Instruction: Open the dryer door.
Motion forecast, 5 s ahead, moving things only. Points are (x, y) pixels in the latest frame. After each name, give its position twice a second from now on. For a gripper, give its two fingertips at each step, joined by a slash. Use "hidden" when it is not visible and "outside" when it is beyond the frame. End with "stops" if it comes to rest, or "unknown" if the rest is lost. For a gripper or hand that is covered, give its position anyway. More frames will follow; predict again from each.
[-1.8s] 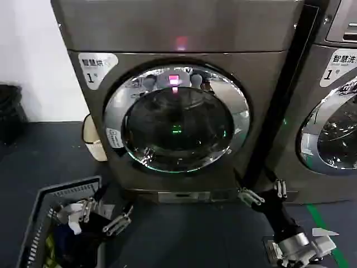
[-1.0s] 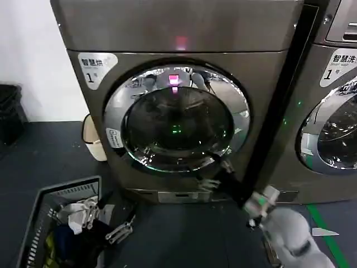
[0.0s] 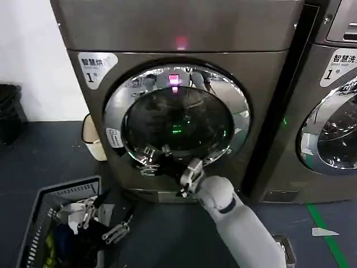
round chrome-rimmed glass dryer door: (177, 119) (177, 119) (177, 119) (177, 120) (175, 123) (173, 133) (180, 147) (186, 162) (193, 172) (196, 175) (232, 183)
left gripper: (110, 188)/(136, 203) (110, 189)/(136, 203) (110, 189)/(136, 203) (103, 185)/(128, 199) (90, 179)/(115, 191) (62, 165)/(87, 171) (81, 157)/(101, 165) (99, 150)/(116, 158) (130, 155)/(145, 167) (163, 163)/(176, 179) (195, 173)/(207, 193)
right gripper: (132, 160)/(148, 141) (118, 155)/(135, 135) (110, 152)/(126, 133) (105, 155)/(122, 134) (101, 162)/(118, 139) (107, 191)/(117, 160) (133, 222)/(133, 190) (159, 254)/(148, 219) (195, 251)/(189, 215) (254, 220)/(256, 189) outside

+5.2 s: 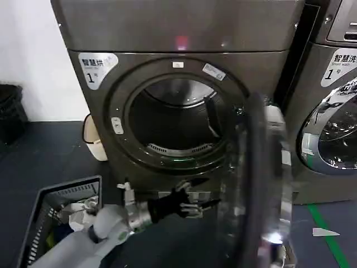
round chrome-rimmed glass dryer door: (257, 189) (306, 184) (321, 174) (327, 160) (327, 154) (327, 150) (327, 154) stops
left gripper: (209, 179)/(221, 200) (242, 179)/(253, 201) (269, 171)/(284, 192) (281, 164)/(296, 184) (283, 155)/(297, 176) (277, 149)/(292, 169) (255, 150)/(271, 170) (213, 156)/(226, 177) (160, 172)/(169, 197) (118, 187)/(123, 212) (92, 200)/(90, 228)

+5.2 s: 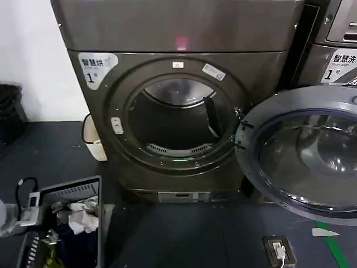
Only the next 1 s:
left gripper: (81, 205)/(78, 234) (72, 207)/(68, 236) (68, 209)/(64, 237)

